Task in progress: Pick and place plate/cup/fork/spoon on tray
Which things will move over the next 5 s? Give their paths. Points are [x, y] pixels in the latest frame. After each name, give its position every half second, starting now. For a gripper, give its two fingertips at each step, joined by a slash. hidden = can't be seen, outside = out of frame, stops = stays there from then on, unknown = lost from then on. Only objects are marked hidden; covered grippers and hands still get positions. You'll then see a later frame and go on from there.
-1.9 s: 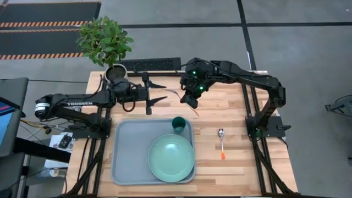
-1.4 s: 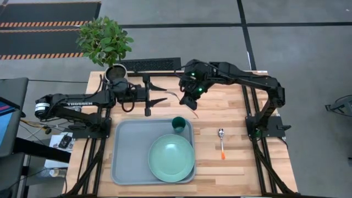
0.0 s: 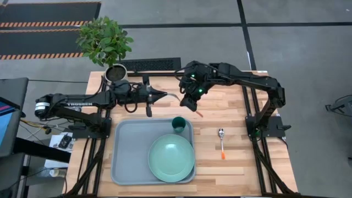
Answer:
fork with orange handle: [184, 104] [171, 107] [159, 114] [144, 128] [131, 144] [136, 153] [138, 158] stops
dark green cup: [179, 124] [179, 124] [167, 125] [162, 126] [162, 128] stops
robot's left gripper: [167, 93]/[167, 93] [159, 96]/[159, 96] [144, 102]/[144, 102] [128, 111]/[128, 111] [132, 126]/[132, 126] [137, 139]/[137, 139] [140, 142]/[140, 142] [139, 140]/[139, 140] [140, 137]/[139, 138] [152, 119]/[152, 121] [155, 121]/[157, 122]
robot's right gripper: [180, 105]/[180, 103] [187, 101]/[190, 96] [194, 97]/[197, 91] [190, 100]/[192, 94] [188, 105]/[191, 99] [191, 106]/[193, 99] [191, 105]/[193, 98] [191, 105]/[193, 98] [191, 105]/[193, 98] [192, 106]/[195, 99] [199, 102]/[202, 95]

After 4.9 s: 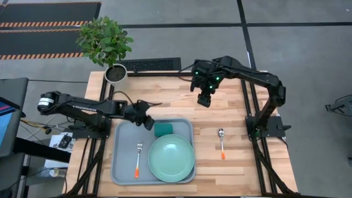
dark green cup: [163, 130] [164, 127] [164, 123] [164, 120] [171, 117] [174, 107] [172, 91] [175, 89] [177, 100] [168, 105] [174, 112]
robot's left gripper: [153, 119]/[155, 121] [153, 123]/[157, 124] [157, 127]/[161, 128] [164, 120]/[164, 120] [169, 114]/[169, 114] [168, 114]/[168, 114] [168, 99]/[168, 99] [170, 94]/[170, 94] [174, 102]/[174, 102] [162, 109]/[162, 109] [169, 115]/[169, 115]
robot's right gripper: [199, 103]/[201, 96] [203, 96]/[205, 89] [203, 96]/[205, 89] [203, 96]/[205, 89] [203, 97]/[204, 89] [191, 95]/[191, 87] [178, 89]/[181, 82] [182, 91]/[185, 83] [198, 97]/[199, 88] [208, 93]/[209, 84] [209, 93]/[211, 84]

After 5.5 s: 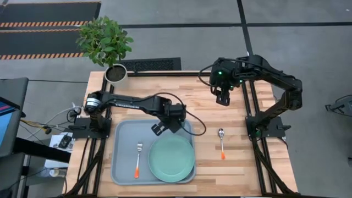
robot's left gripper: [173, 124]/[173, 124] [172, 128]/[172, 128] [172, 128]/[172, 128] [171, 127]/[171, 127] [174, 126]/[171, 129] [177, 122]/[172, 126] [167, 112]/[164, 118] [159, 90]/[158, 97] [153, 88]/[152, 95] [152, 87]/[152, 94] [151, 84]/[150, 92]
robot's right gripper: [214, 95]/[216, 86] [217, 94]/[218, 85] [218, 94]/[220, 84] [218, 94]/[220, 84] [218, 94]/[220, 84] [219, 94]/[222, 85] [227, 111]/[232, 105] [222, 124]/[227, 118] [219, 130]/[222, 124] [218, 132]/[220, 126] [219, 130]/[219, 130]

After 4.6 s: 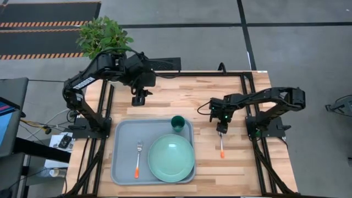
spoon with orange handle: [222, 143] [219, 143] [213, 130] [194, 114] [168, 111] [156, 109] [152, 108] [151, 109] [151, 108] stops
robot's left gripper: [152, 86]/[152, 93] [149, 82]/[149, 89] [143, 75]/[143, 82] [138, 80]/[139, 86] [132, 76]/[135, 80] [137, 85]/[140, 88] [145, 87]/[147, 90] [150, 89]/[152, 92] [152, 91]/[153, 93] [154, 94]/[154, 94] [154, 93]/[154, 93]
robot's right gripper: [219, 131]/[220, 127] [218, 129]/[218, 129] [214, 115]/[214, 115] [199, 96]/[199, 96] [169, 90]/[169, 90] [154, 93]/[154, 93] stops

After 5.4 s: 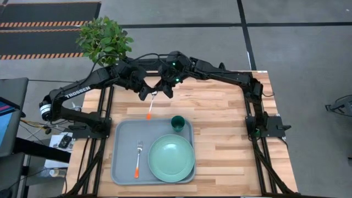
spoon with orange handle: [152, 105] [138, 117] [128, 131] [129, 145] [128, 153] [128, 158] stops
robot's left gripper: [154, 91]/[154, 91] [145, 96]/[145, 96] [129, 118]/[129, 118] [129, 133]/[129, 133] [128, 143]/[128, 143] [129, 146]/[129, 146] [130, 147]/[130, 147] [131, 148]/[131, 148] [129, 147]/[131, 148] [130, 145]/[133, 146] [133, 140]/[136, 140]
robot's right gripper: [154, 90]/[154, 87] [167, 79]/[169, 73] [187, 76]/[189, 71] [199, 73]/[200, 67] [200, 73]/[202, 67] [200, 73]/[202, 67] [200, 73]/[202, 67] [200, 73]/[202, 67] [200, 73]/[202, 67] [200, 73]/[202, 67] [198, 70]/[200, 64]

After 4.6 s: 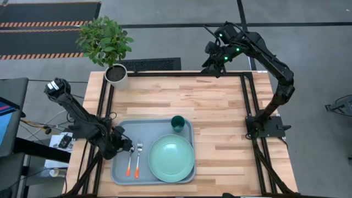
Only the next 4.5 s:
robot's left gripper: [130, 145]/[133, 146] [134, 134]/[136, 135] [116, 104]/[114, 107] [98, 105]/[92, 110] [109, 122]/[103, 127] [118, 124]/[113, 128] [127, 123]/[123, 127] [134, 122]/[133, 127] [135, 119]/[134, 124] [134, 117]/[134, 121]
robot's right gripper: [200, 73]/[202, 67] [198, 69]/[199, 64] [203, 70]/[201, 63] [224, 79]/[220, 70] [231, 91]/[226, 84] [239, 103]/[234, 96] [229, 115]/[225, 108] [220, 115]/[219, 108] [219, 113]/[219, 107] [220, 119]/[218, 112]

